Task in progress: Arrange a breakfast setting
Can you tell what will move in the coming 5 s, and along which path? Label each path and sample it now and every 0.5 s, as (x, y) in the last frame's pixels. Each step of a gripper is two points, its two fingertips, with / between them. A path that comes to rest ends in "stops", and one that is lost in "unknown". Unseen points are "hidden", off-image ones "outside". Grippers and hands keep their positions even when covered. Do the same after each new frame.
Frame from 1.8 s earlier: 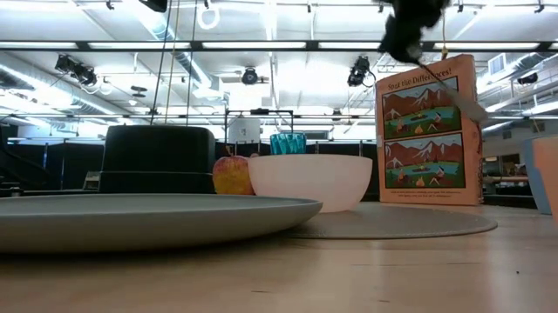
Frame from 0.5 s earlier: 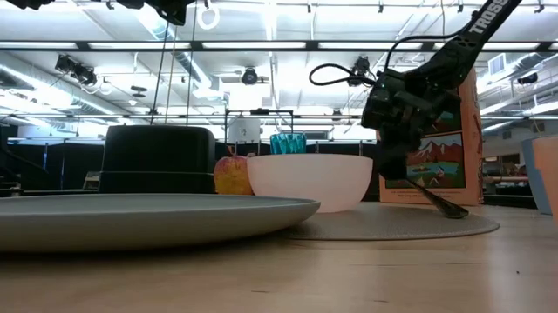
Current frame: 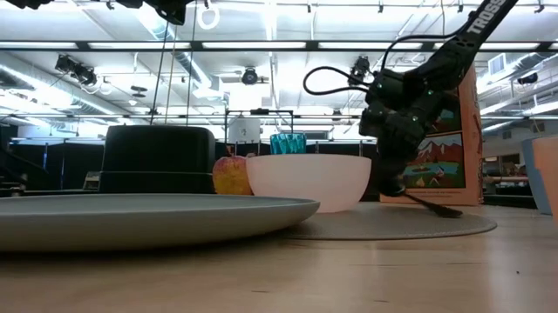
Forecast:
blue plastic cup: (553, 176) (553, 176) (553, 176) (553, 176) (550, 174) (535, 163) (481, 139) (391, 129) (357, 163) (354, 173) (352, 174)
robot's right gripper: (370, 184)/(369, 187) (372, 173)/(372, 174) (443, 118)/(444, 123) (524, 115)/(529, 117) (544, 143)/(553, 143) (545, 151)/(547, 151) (474, 105)/(474, 105) (384, 101)/(384, 101) (366, 152)/(366, 152) (357, 155)/(357, 155) (351, 155)/(351, 155)

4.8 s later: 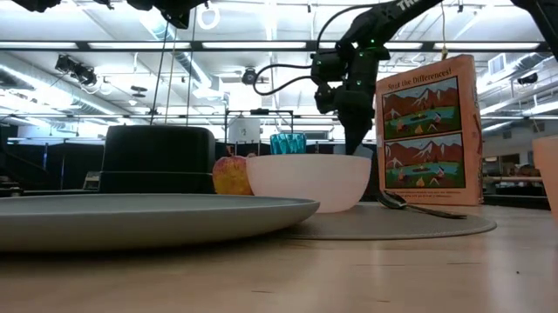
robot's left gripper: outside outside outside outside outside outside (261, 35)/(263, 28) (179, 77)/(186, 77) (170, 113)/(169, 114) (169, 120)/(167, 122) (173, 121)/(170, 122)
robot's right gripper: (349, 154)/(349, 154) (349, 155)/(350, 155) (350, 157)/(350, 157) (348, 158)/(349, 159) (354, 132)/(354, 133) (386, 81)/(385, 85) (467, 76)/(460, 84) (493, 77)/(483, 85) (482, 60)/(473, 70) (472, 60)/(463, 70) (472, 58)/(464, 68)

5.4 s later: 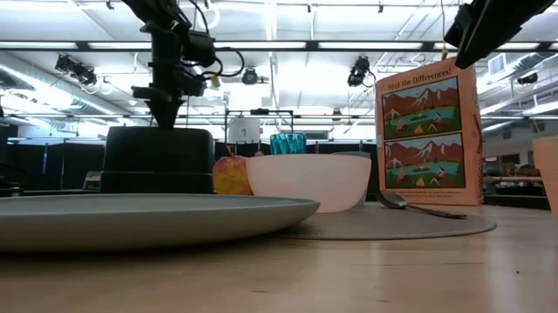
bagel half: hidden hidden hidden (171, 119) (183, 73) (187, 65) (177, 130) (163, 162) (149, 184) (149, 201) (149, 201)
robot's left gripper: (172, 127)/(167, 130) (169, 134)/(165, 136) (164, 137)/(163, 137) (171, 112)/(170, 112) (187, 58)/(187, 58) (184, 31)/(184, 29) (178, 115)/(177, 113) (145, 159)/(145, 157) (154, 166)/(150, 155) (182, 120)/(178, 109) (272, 36)/(270, 24)
robot's right gripper: (473, 58)/(464, 68) (473, 56)/(464, 66) (474, 56)/(465, 66) (475, 56)/(465, 66) (466, 58)/(457, 67) (466, 57)/(457, 66) (483, 47)/(471, 58) (458, 22)/(447, 35) (442, 8)/(428, 22) outside (399, 13)/(413, 17)

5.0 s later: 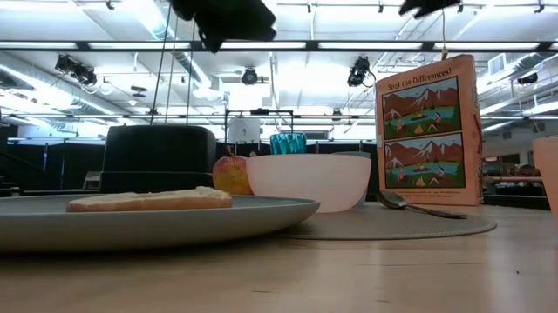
orange cereal box: (429, 134) (429, 134) (429, 134) (425, 133) (421, 132) (420, 131) (419, 134) (416, 107) (415, 43) (400, 17) (377, 27)
robot's left gripper: (272, 36)/(270, 24) (279, 67)/(278, 58) (286, 78)/(285, 70) (282, 62)/(279, 53) (284, 56)/(281, 45) (301, 29)/(300, 15) (308, 26)/(308, 12) outside outside outside outside
robot's right gripper: (399, 13)/(413, 17) (433, 53)/(454, 51) (455, 67)/(478, 63) (439, 96)/(459, 95) (429, 97)/(444, 103) (422, 92)/(436, 99) (420, 112)/(430, 115) (423, 89)/(423, 89) (435, 9)/(435, 9) outside outside

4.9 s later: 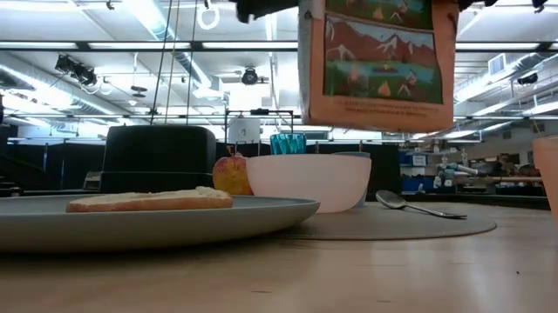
orange cereal box: (379, 26) (366, 30) (357, 23) (333, 0) hidden hidden hidden hidden hidden hidden hidden
robot's right gripper: outside outside outside outside outside/(380, 8) outside outside outside outside outside outside

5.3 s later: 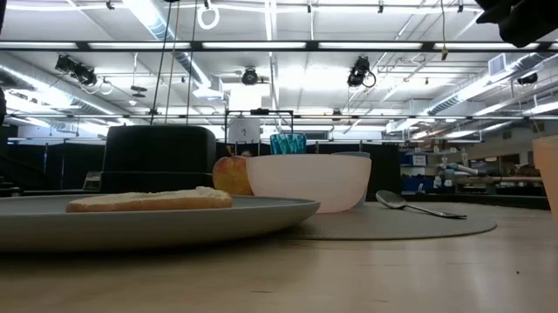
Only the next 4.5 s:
orange cereal box: hidden (371, 0) (385, 9) (401, 19) (396, 30) (383, 42) (370, 53) (364, 53) stops
robot's left gripper: outside outside outside (209, 33)/(208, 18) (204, 71)/(204, 58) stops
robot's right gripper: outside outside outside outside/(457, 4) (468, 10)/(451, 26) (444, 4)/(427, 19) outside/(412, 8) outside/(404, 2) outside/(393, 6) outside/(400, 1)

